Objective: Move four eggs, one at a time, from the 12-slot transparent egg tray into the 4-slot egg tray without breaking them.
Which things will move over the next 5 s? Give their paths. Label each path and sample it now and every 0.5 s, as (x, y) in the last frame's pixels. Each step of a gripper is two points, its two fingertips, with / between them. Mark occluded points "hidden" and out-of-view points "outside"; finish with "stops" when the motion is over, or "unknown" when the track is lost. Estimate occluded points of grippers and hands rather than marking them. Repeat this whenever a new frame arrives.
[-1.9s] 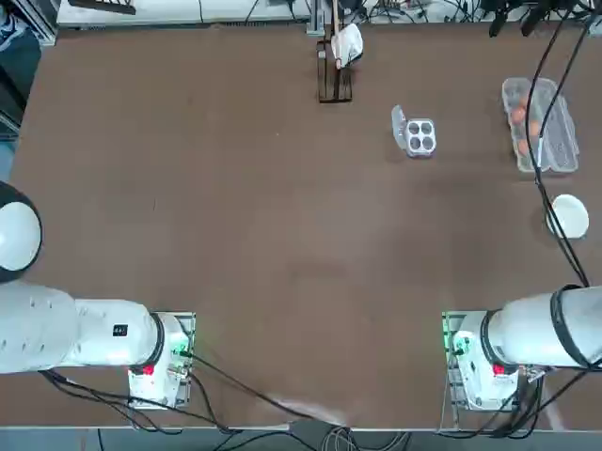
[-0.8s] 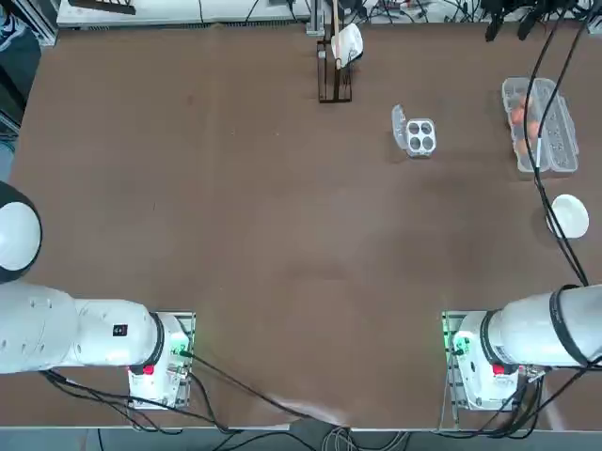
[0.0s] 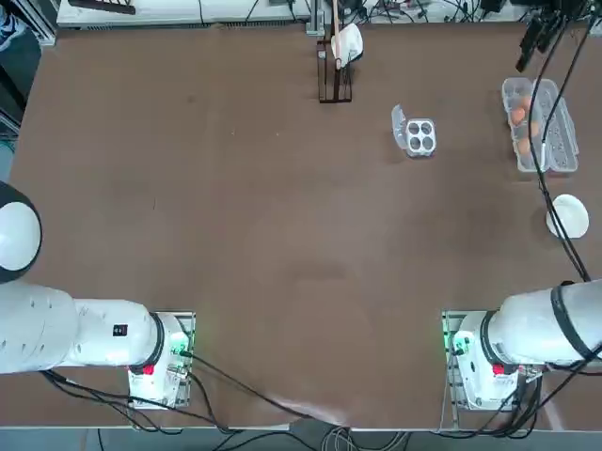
right gripper: (519, 70)/(542, 52) (528, 95)/(536, 72) (531, 117)/(535, 88) (533, 136)/(534, 105) (533, 145)/(534, 116) (530, 150)/(529, 121) (527, 153)/(526, 125) (525, 156)/(523, 129) (524, 158)/(521, 132) stops

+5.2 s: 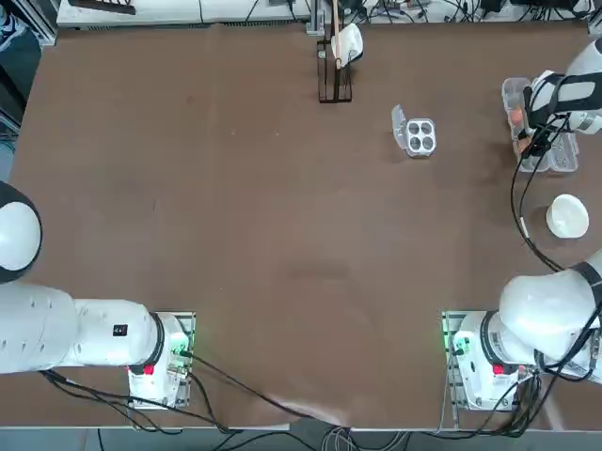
brown egg: (525, 145) (533, 125) (529, 109) (493, 105) (465, 113) (437, 121) (419, 127) (413, 130) (414, 131) (421, 130) (419, 135)
right gripper: (524, 157)/(521, 137) (531, 137)/(530, 116) (527, 120)/(528, 99) (489, 115)/(495, 97) (459, 122)/(468, 105) (429, 128)/(441, 113) (411, 133)/(425, 119) (405, 135)/(420, 123) (407, 136)/(422, 124) (414, 134)/(428, 123) (411, 140)/(426, 129)

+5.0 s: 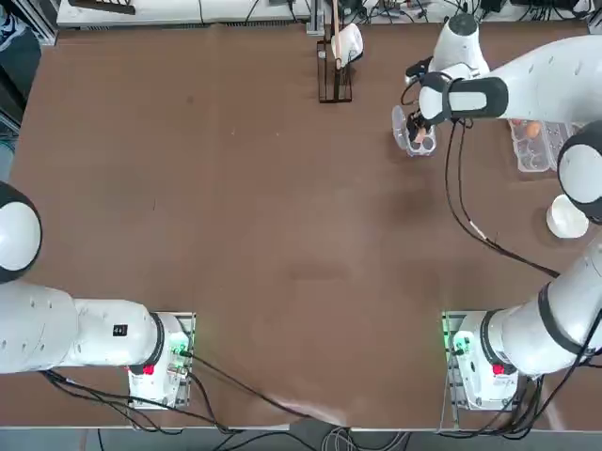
right gripper: (411, 140)/(426, 129) (409, 141)/(427, 130) (408, 143)/(427, 131) (416, 126)/(436, 113) (449, 111)/(467, 93) (505, 101)/(515, 77) (515, 110)/(517, 85) (516, 120)/(513, 95) (519, 123)/(515, 99) (520, 127)/(515, 102) (519, 129)/(513, 106)

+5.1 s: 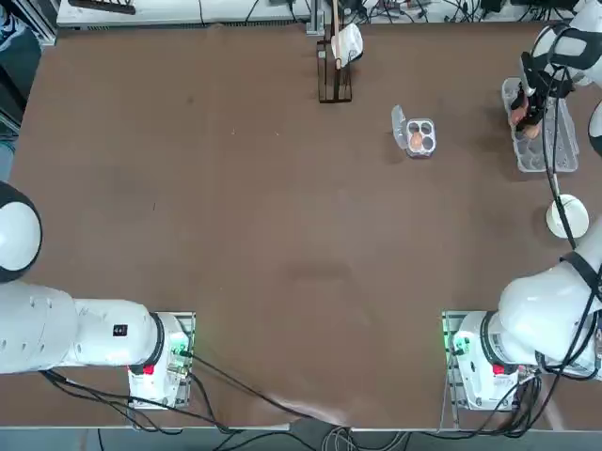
brown egg: (517, 116) (519, 114) (520, 113) (514, 104) (505, 92) (483, 89) (450, 99) (429, 110) (420, 119) (416, 124) (417, 125)
right gripper: (518, 130)/(513, 107) (519, 127)/(514, 106) (520, 124)/(515, 105) (512, 113)/(512, 95) (500, 100)/(507, 83) (476, 96)/(487, 81) (441, 105)/(456, 91) (421, 114)/(437, 103) (412, 123)/(428, 113) (408, 127)/(425, 119) (409, 128)/(425, 119)

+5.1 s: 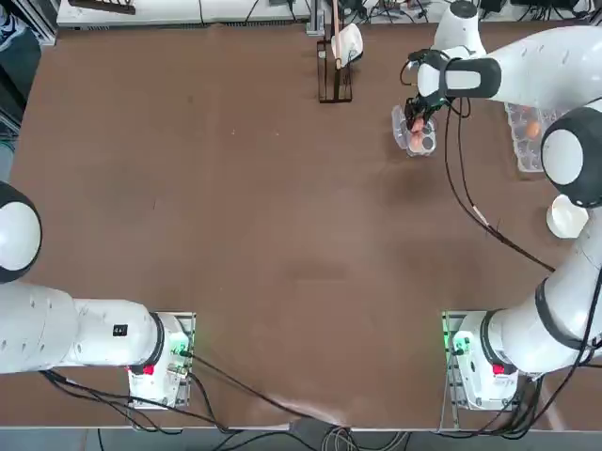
right gripper: (409, 129)/(425, 119) (406, 127)/(429, 119) (424, 110)/(447, 101) (475, 112)/(489, 93) (513, 118)/(520, 94) (527, 126)/(530, 100) (531, 129)/(531, 103) (534, 134)/(532, 110) (534, 139)/(531, 114) stops

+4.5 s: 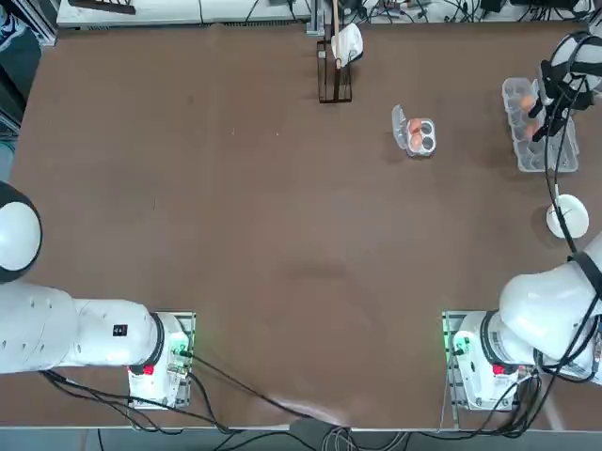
brown egg: (532, 129) (532, 129) (532, 129) (532, 129) (532, 129) (531, 123) (528, 110) (525, 98) (508, 90) (483, 95) (457, 105)
right gripper: (534, 140)/(531, 116) (532, 142)/(529, 118) (531, 143)/(527, 121) (532, 141)/(527, 121) (532, 140)/(528, 121) (531, 134)/(527, 115) (527, 121)/(525, 102) (524, 109)/(524, 90) (506, 100)/(512, 81) (475, 101)/(487, 86) (449, 112)/(462, 97)

